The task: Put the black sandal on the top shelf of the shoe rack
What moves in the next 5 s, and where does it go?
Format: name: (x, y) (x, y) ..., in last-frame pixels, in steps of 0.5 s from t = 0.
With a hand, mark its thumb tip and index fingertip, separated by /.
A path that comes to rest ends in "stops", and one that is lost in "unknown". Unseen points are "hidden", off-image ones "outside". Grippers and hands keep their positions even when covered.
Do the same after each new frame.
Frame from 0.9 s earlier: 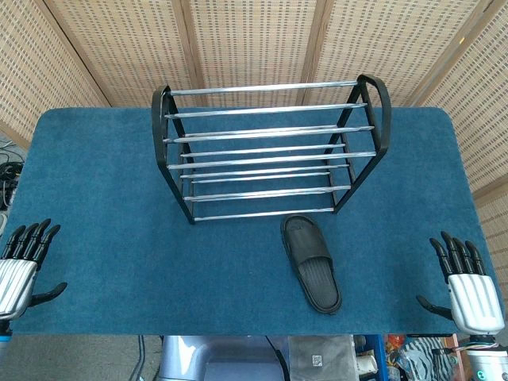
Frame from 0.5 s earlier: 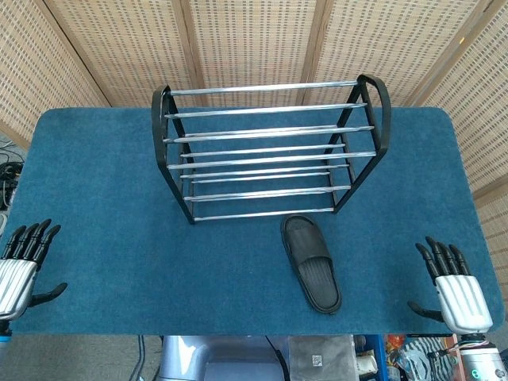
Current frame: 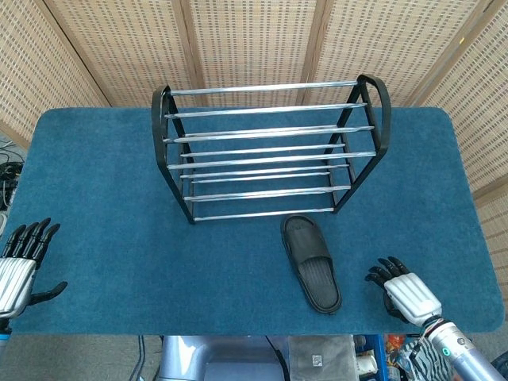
black sandal: (311, 264) (311, 264) (307, 267) (306, 268) (306, 268) (306, 268) (306, 268) (316, 271) (330, 268) (322, 245) (306, 221)
right robot hand: (386, 296)/(366, 279) (371, 303)/(353, 291) (329, 310)/(319, 302) (306, 314)/(287, 298) (298, 310)/(276, 294) (292, 301)/(271, 286) (290, 302)/(268, 288) (293, 305)/(276, 296) (313, 310)/(293, 306) (308, 295)/(290, 299) (296, 279)/(279, 285)

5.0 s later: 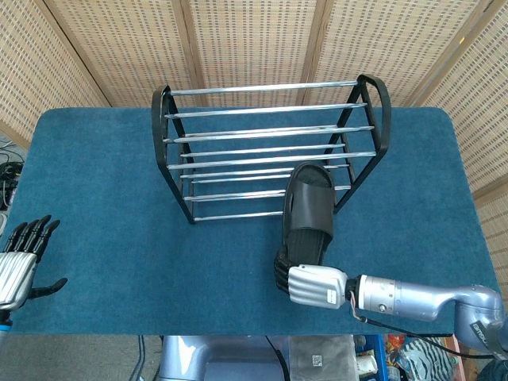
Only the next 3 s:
black sandal: (306, 221) (291, 193) (294, 160) (287, 153) (286, 154) (287, 157) (287, 158)
right robot hand: (296, 279)/(279, 285) (279, 241)/(264, 248) (275, 209)/(259, 217) (279, 205)/(260, 202) (287, 210)/(265, 204) (320, 233)/(297, 217) (375, 270)/(366, 228)

